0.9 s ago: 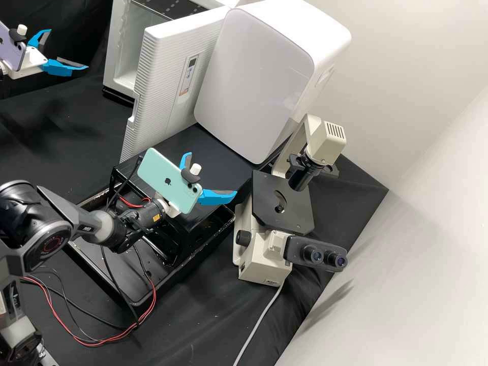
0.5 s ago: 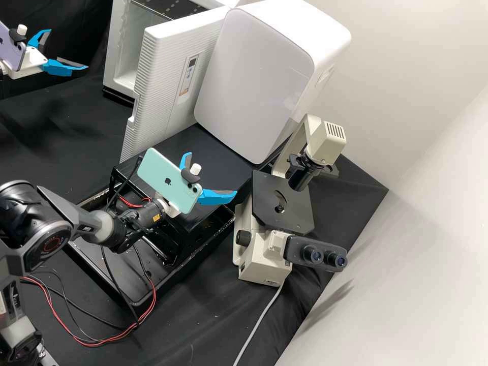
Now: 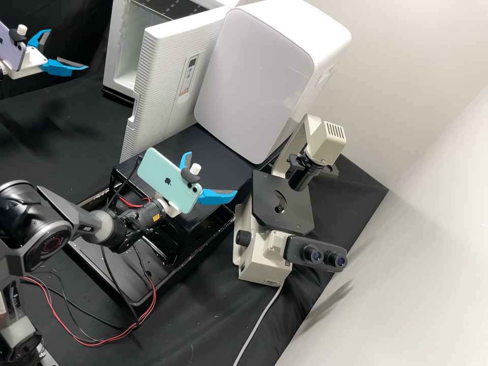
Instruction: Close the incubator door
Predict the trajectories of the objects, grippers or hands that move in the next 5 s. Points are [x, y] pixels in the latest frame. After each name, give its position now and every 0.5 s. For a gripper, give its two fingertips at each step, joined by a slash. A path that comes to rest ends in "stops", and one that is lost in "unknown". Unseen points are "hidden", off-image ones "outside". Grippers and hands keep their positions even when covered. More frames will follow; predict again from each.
white ribbed incubator door: [172, 82] [172, 82] [172, 82] [172, 82] [172, 82] [172, 82] [172, 82] [171, 82] [163, 75] [157, 67] [157, 60]
robot's right gripper: [234, 194]/[198, 159] [239, 177]/[201, 143] [232, 148]/[209, 129] [232, 118]/[207, 104] [243, 93]/[218, 80] [236, 70]/[211, 61] [237, 63]/[212, 55] [238, 51]/[213, 44] [225, 41]/[199, 35] [214, 38]/[188, 33] [211, 29]/[185, 24]

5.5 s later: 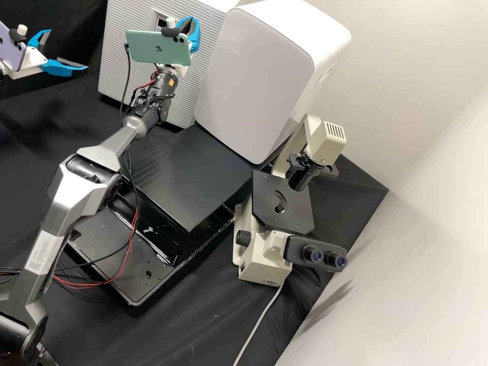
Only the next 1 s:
robot's right gripper: [210, 25]/[184, 20] [213, 31]/[187, 26] [217, 55]/[171, 43]

